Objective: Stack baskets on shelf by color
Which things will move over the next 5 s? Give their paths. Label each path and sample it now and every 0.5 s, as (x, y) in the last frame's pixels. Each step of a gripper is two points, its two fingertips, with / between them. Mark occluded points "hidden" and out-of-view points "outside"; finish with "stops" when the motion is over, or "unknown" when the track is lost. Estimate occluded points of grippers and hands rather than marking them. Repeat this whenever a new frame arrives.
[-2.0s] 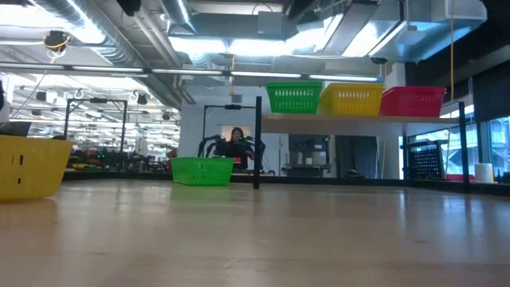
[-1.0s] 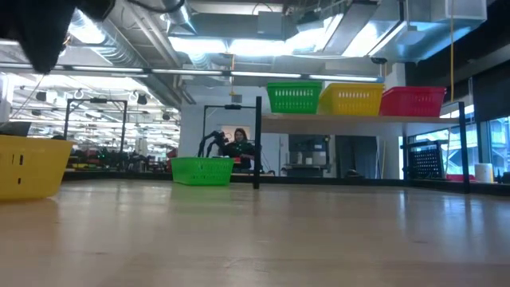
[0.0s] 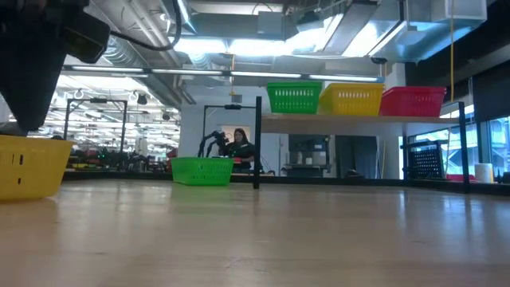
yellow plastic basket: (14, 168) (14, 168) (76, 132) (188, 132) (234, 143) (234, 172) stops
robot's left gripper: (44, 125)/(47, 121) (32, 157)/(34, 155) (113, 100)/(113, 99) (228, 93)/(228, 93) (254, 127)/(254, 127) (255, 129)/(254, 127) (218, 33)/(217, 26) outside outside outside outside
robot's right gripper: outside outside outside outside outside outside outside outside (310, 28)/(310, 28) (336, 77)/(336, 77) (320, 88)/(326, 91)

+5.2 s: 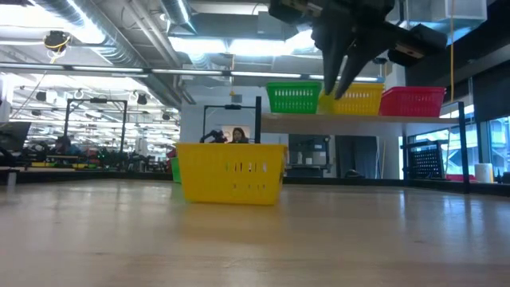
yellow plastic basket: (231, 173) (231, 173) (231, 173) (231, 173) (231, 173) (246, 154) (268, 126) (290, 98) (283, 18) (301, 9) (338, 27)
robot's right gripper: (329, 95)/(336, 98) (323, 98)/(329, 101) (316, 102)/(317, 103) (297, 95)/(312, 102) (279, 131)/(297, 138) (280, 160)/(297, 165) (301, 167)/(303, 168) (309, 94)/(309, 94) (302, 21)/(303, 21) (315, 6)/(315, 6) (355, 30)/(355, 30)

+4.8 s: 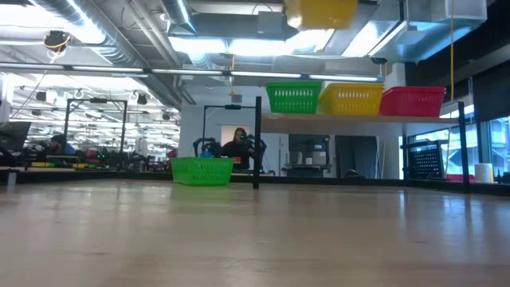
yellow plastic basket: (320, 6) (364, 58) (353, 68) (353, 80) (353, 82) (353, 82) (352, 91) stops
robot's left gripper: outside outside outside outside outside outside outside outside (182, 49)/(185, 44) (199, 101)/(198, 99) (210, 139)/(209, 137)
robot's right gripper: (336, 6)/(336, 6) (376, 48)/(376, 48) (365, 56)/(365, 56) (355, 61)/(360, 62) (344, 52)/(351, 55) (356, 60)/(357, 60) (349, 66)/(349, 66) (326, 12)/(326, 12) outside outside outside

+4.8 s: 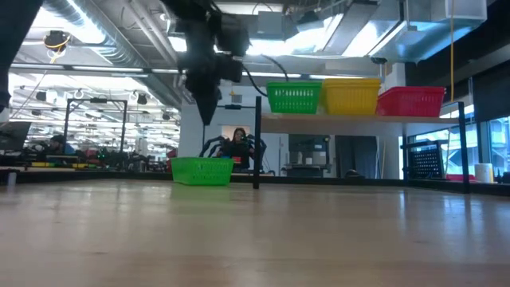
green plastic basket: (202, 171) (202, 171) (202, 171) (202, 170) (201, 170) (200, 169) (206, 171) (190, 166) (179, 120) (221, 45) (264, 30)
robot's left gripper: (211, 122)/(210, 120) (212, 141)/(212, 140) (203, 118)/(202, 117) (186, 133)/(183, 132) (184, 151)/(180, 151) (182, 159)/(177, 160) (193, 163)/(189, 164) (182, 168)/(182, 168) (176, 119)/(176, 119) (208, 47)/(208, 47) (263, 25)/(263, 25)

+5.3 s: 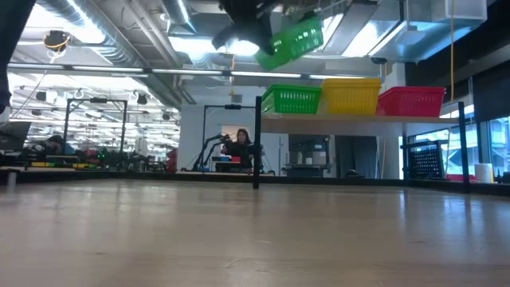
green plastic basket: (290, 45) (282, 65) (283, 69) (284, 69) (284, 71) (286, 73) (288, 69) stops
robot's left gripper: (275, 51)/(275, 51) (265, 71)/(265, 71) (266, 75)/(266, 75) (268, 73)/(266, 75) (266, 75)/(264, 76) (270, 71)/(267, 74) stops

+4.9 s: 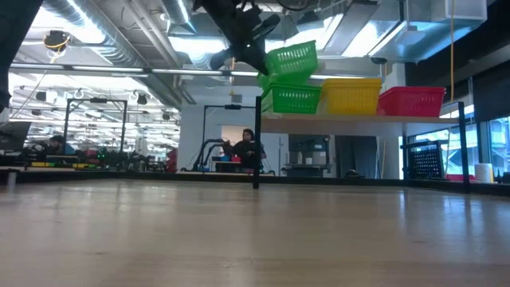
green plastic basket: (288, 65) (288, 64) (286, 65) (286, 65) (288, 68) (289, 72) (288, 79) (291, 93) stops
robot's left gripper: (271, 70)/(270, 72) (272, 69)/(272, 70) (272, 70)/(271, 70) (272, 70)/(271, 70) (273, 69)/(271, 71) (272, 70)/(268, 73) (271, 70)/(267, 74) (273, 64)/(270, 68) (237, 60)/(237, 59) (178, 28)/(180, 24) outside

